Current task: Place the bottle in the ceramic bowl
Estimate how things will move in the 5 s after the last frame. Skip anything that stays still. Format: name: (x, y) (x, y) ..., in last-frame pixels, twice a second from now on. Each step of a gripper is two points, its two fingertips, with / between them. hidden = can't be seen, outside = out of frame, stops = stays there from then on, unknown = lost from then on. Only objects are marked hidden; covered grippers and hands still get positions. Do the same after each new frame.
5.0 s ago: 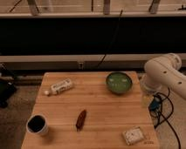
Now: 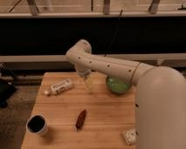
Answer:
robot's right gripper: (91, 89)/(80, 75) (86, 89)/(75, 77) (82, 91)/(71, 79) (79, 91)/(68, 81) (78, 91)/(67, 81) (78, 92)/(66, 83) (77, 92)/(66, 83) (76, 91)/(65, 82) (75, 93)/(63, 85) (75, 91)/(63, 83) (71, 89)/(57, 81)

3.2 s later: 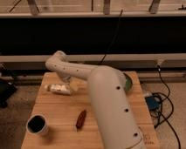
white labeled plastic bottle: (60, 89) (62, 88) (61, 88) (60, 88) (60, 88) (60, 88) (57, 89) (56, 89) (56, 88) (55, 86) (57, 84)
robot's right gripper: (76, 92)/(65, 83) (76, 92)/(65, 84) (75, 92)/(63, 84) (73, 90)/(61, 82) (69, 88)/(55, 80) (65, 86)/(49, 82) (64, 86)/(47, 87) (65, 86)/(47, 89) (61, 87)/(49, 90) (57, 88)/(55, 88) (61, 81)/(61, 81)

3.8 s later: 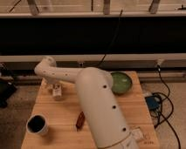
white labeled plastic bottle: (57, 88) (54, 88) (56, 85) (58, 82) (60, 79) (62, 76) (64, 74) (64, 73) (66, 73) (73, 70) (82, 69)
robot's right gripper: (63, 86)/(47, 89) (58, 88)/(52, 89) (60, 84)/(59, 84) (63, 78)/(62, 78) (66, 74)/(65, 73) (70, 75)/(63, 75) (73, 76)/(61, 75) (68, 75)/(64, 75) (68, 73)/(67, 73) (75, 72)/(74, 71) (84, 70)/(83, 69)

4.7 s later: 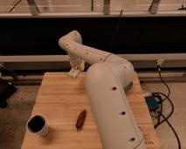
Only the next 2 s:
white labeled plastic bottle: (77, 69) (85, 69) (94, 69) (102, 71) (110, 74)
robot's right gripper: (79, 71)/(78, 70) (86, 69)/(86, 69) (97, 70)/(96, 70) (106, 73)/(105, 73) (111, 76)/(110, 75)

